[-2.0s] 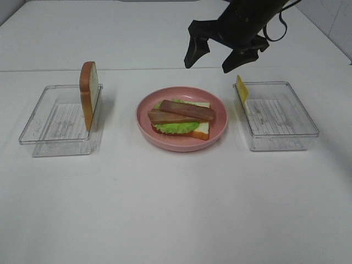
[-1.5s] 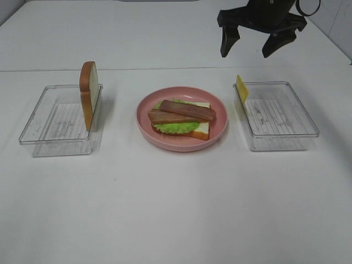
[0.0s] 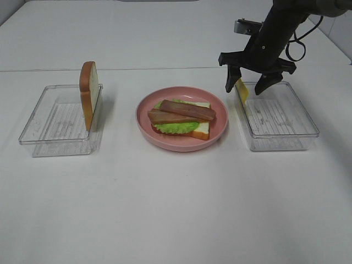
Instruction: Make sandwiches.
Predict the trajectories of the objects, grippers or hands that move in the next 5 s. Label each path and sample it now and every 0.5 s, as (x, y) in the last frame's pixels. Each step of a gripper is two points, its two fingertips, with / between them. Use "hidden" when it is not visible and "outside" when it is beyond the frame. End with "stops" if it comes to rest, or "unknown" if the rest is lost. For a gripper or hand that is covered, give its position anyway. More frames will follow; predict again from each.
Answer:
yellow cheese slice: (243, 95) (246, 81) (250, 67) (240, 57) (206, 61) (164, 87) (163, 99) (169, 106) (172, 112) (175, 117) (175, 117)
right gripper: (228, 92)/(257, 94) (236, 78)/(255, 80) (243, 64)/(254, 65) (237, 53)/(240, 54) (204, 57)/(206, 60) (164, 81)/(166, 84) (162, 93)/(164, 96) (169, 101)/(171, 104) (179, 92)/(198, 99) (202, 79)/(241, 86) (277, 70)/(326, 74)

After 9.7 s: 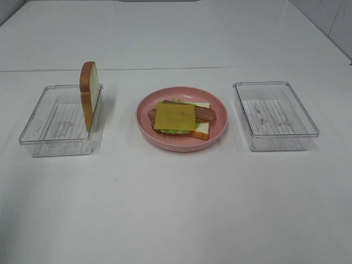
white bread slice: (90, 96) (90, 96) (90, 96) (90, 96) (90, 96) (86, 97) (86, 87) (89, 56) (150, 53) (180, 74) (187, 95)
left gripper: outside outside (37, 65)/(92, 65) (59, 78)/(109, 78) (63, 91)/(111, 92) (74, 92)/(93, 96) (77, 83)/(91, 87) (76, 55)/(91, 55) (138, 59)/(150, 54) (170, 80)/(181, 74) (178, 101)/(189, 95)

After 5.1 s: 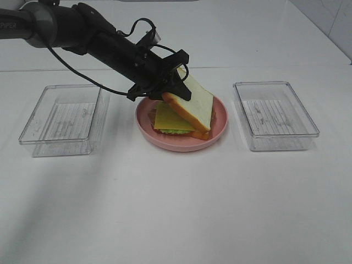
white bread slice: (188, 100) (186, 103) (183, 107) (179, 110) stops
left gripper: (179, 105)/(190, 99) (178, 108)/(189, 103) (111, 74)/(139, 71) (44, 39)/(90, 40) (0, 34)/(42, 35) (0, 46)/(32, 47) outside outside outside outside outside

